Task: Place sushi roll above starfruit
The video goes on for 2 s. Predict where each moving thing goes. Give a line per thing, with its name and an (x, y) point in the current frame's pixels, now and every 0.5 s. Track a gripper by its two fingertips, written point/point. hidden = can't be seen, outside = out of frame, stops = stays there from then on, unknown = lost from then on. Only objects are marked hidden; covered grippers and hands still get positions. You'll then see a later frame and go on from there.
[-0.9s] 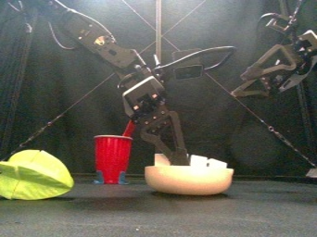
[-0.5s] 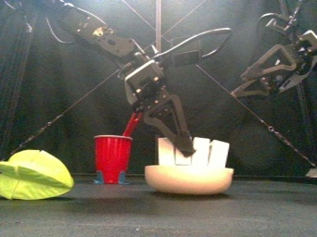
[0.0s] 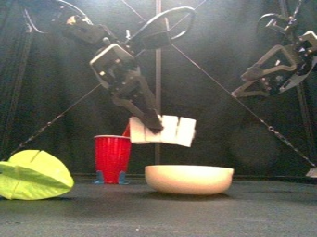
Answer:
white segmented sushi roll: (162, 130) (115, 132) (94, 151) (90, 158) (89, 166)
left gripper: (158, 133)/(161, 130) (108, 134)/(116, 131) (86, 155)/(97, 151) (84, 162)/(94, 158) (83, 170)/(93, 166)
right gripper: (242, 77)/(232, 94) (242, 78)/(232, 95) (241, 82)/(232, 98) stops

